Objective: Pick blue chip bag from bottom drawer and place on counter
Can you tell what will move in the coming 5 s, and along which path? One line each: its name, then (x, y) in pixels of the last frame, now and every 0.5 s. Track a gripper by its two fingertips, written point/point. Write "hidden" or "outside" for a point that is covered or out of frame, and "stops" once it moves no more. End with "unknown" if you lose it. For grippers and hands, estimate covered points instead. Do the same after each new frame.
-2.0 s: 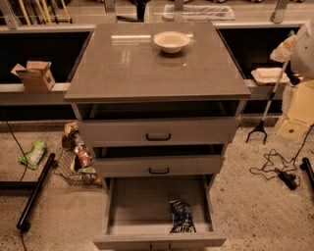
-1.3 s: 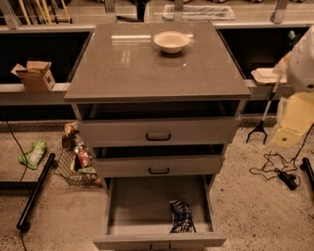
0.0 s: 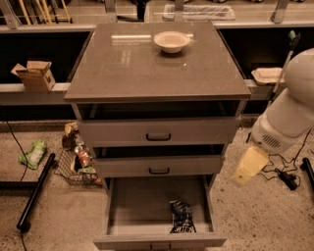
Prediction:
yellow robot gripper: (237, 185)/(234, 177) (210, 195)/(207, 188) (196, 199)/(193, 192) (189, 200)/(186, 193) (187, 198)/(185, 191) (186, 196)/(183, 189) (184, 200)/(182, 193) (179, 207)/(178, 200) (177, 209)/(176, 202) (175, 213)/(173, 204) (176, 216)/(174, 206)

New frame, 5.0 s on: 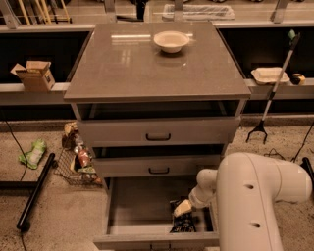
blue chip bag: (183, 217) (182, 217) (182, 217) (181, 217) (179, 217) (182, 216) (190, 210) (191, 210) (192, 210) (199, 205) (201, 204)
yellow robot gripper: (176, 216)/(174, 206) (174, 216)/(174, 206) (172, 217)/(174, 206) (175, 217)/(176, 208) (178, 218)/(178, 210) (184, 215)/(183, 210) (193, 209)/(193, 204) (193, 209)/(194, 204) (194, 210)/(195, 205) (202, 205)/(202, 200) (205, 205)/(205, 200)

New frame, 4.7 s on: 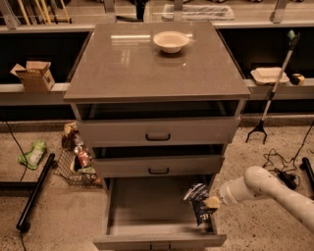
blue chip bag: (201, 203) (201, 204) (202, 203) (202, 182) (201, 163) (198, 144) (196, 126) (192, 105) (192, 98) (193, 69) (185, 51)
yellow robot gripper: (205, 203)/(205, 199) (205, 206)/(205, 200) (206, 204)/(206, 199) (209, 185)/(209, 176) (209, 166)/(209, 156) (206, 148)/(206, 137) (204, 129)/(204, 118) (200, 106)/(200, 94) (199, 99)/(200, 86) (200, 70)/(200, 57) (192, 52)/(191, 39)

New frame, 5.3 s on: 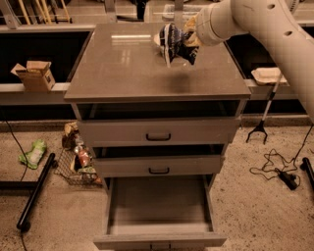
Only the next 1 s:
blue chip bag: (178, 44) (175, 46) (172, 50)
yellow robot gripper: (185, 44)/(184, 32) (180, 45)/(179, 34) (177, 48)/(175, 37)

